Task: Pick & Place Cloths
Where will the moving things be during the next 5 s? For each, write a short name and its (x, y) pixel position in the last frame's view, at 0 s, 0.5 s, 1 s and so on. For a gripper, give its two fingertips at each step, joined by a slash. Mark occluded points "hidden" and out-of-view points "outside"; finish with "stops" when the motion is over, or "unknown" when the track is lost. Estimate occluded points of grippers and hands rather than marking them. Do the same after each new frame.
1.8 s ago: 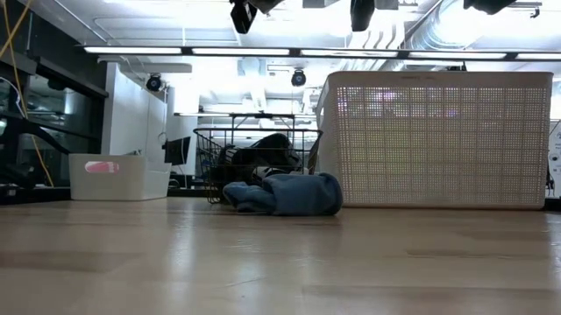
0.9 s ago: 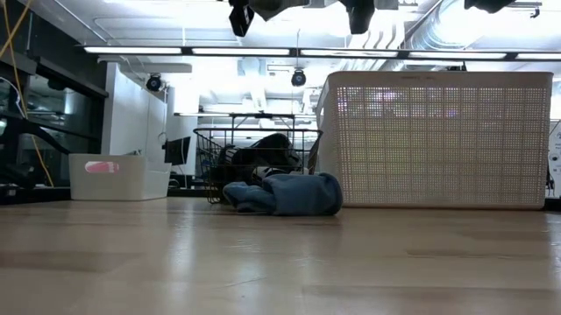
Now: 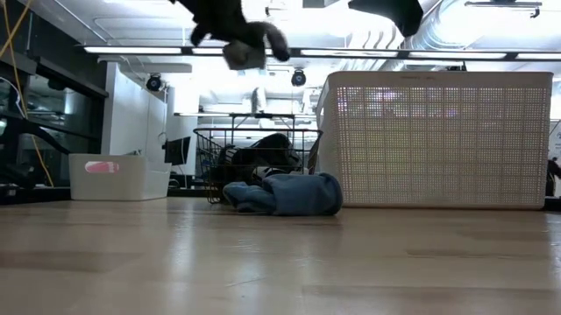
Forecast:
gray cloth with tag: (257, 43) (195, 84) (146, 122) (132, 149) (125, 165) stops
robot's left gripper: (257, 44)/(257, 44) (185, 81)/(185, 81) (147, 118)/(147, 118) (129, 155)/(130, 155) (121, 171)/(121, 171) (121, 162)/(133, 163) (128, 130)/(140, 130) (179, 81)/(181, 76) (179, 25)/(179, 25) (180, 9)/(180, 9) (182, 15)/(182, 15)
robot's right gripper: outside/(342, 19) outside/(345, 27) (340, 10)/(350, 35) (340, 11)/(352, 37) (341, 14)/(353, 38) (341, 14)/(353, 39) (341, 13)/(353, 39) (342, 20)/(354, 45) (336, 33)/(344, 54) (322, 97)/(330, 108) (323, 163)/(330, 164)

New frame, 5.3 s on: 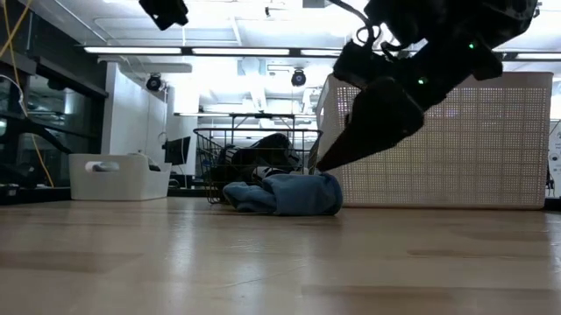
blue cloth with tag: (284, 194) (284, 194) (285, 194) (281, 160) (279, 73) (298, 8) (309, 1) (316, 0) (320, 0) (325, 0) (328, 0)
robot's left gripper: (184, 21)/(184, 21) (195, 28)/(195, 28) (194, 29)/(194, 29) (194, 29)/(194, 29) (213, 14)/(212, 14) (249, 12)/outside (288, 26)/(293, 2) (309, 6)/outside outside outside outside
robot's right gripper: (311, 181)/(314, 179) (295, 209)/(297, 200) (295, 210)/(297, 207) (293, 186)/(293, 186) (298, 66)/(298, 67) outside outside outside outside outside outside

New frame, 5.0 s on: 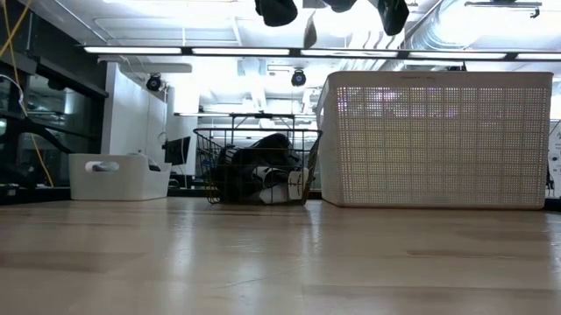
blue cloth with tag: (328, 0) (329, 1) (296, 12) (263, 22) (226, 36) (184, 55) (142, 74) (128, 99) (129, 128) (126, 143) (122, 154)
robot's left gripper: outside outside outside outside (227, 31)/(227, 31) (167, 52)/(167, 52) (153, 67)/(153, 67) (148, 92)/(148, 91) (141, 119)/(142, 119) (142, 150)/(142, 150) (135, 176)/(136, 176)
robot's right gripper: outside outside outside/(339, 0) outside outside outside outside stops

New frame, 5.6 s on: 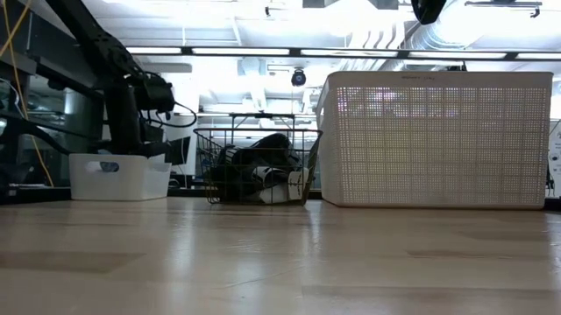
robot's left gripper: (133, 182)/(136, 183) (136, 162)/(149, 163) (116, 151)/(120, 151) (124, 149)/(124, 149) (124, 141)/(128, 141) (121, 140)/(129, 138) (123, 136)/(123, 136) (123, 143)/(123, 143) (117, 152)/(117, 152) (121, 158)/(121, 158) (143, 121)/(143, 121)
robot's right gripper: outside outside outside/(373, 5) outside/(373, 6) outside/(373, 7) outside/(373, 7) outside/(373, 7) outside/(373, 7) outside/(374, 8) outside/(374, 10) outside

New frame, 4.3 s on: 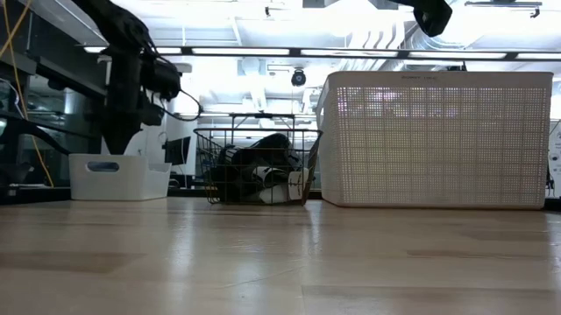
robot's left gripper: (117, 156)/(117, 156) (126, 142)/(126, 142) (160, 96)/(160, 95) (184, 76)/(185, 76) (205, 73)/(205, 72) (212, 61)/(212, 60) (204, 39)/(204, 38) (202, 31)/(202, 30) (176, 31)/(176, 30) (150, 79)/(150, 78) (152, 67)/(151, 66)
robot's right gripper: outside/(374, 10) outside outside/(416, 25) (426, 27)/(416, 55) (445, 44)/(431, 70) (449, 64)/(434, 89) (457, 69)/(440, 93) stops

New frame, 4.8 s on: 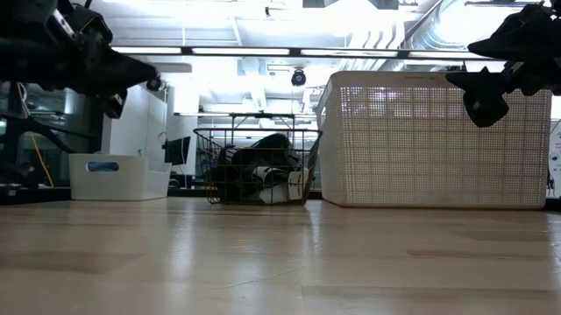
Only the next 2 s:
robot's left gripper: (152, 75)/(152, 74) (137, 69)/(136, 68) (131, 70)/(131, 70) (131, 70)/(131, 69) unknown

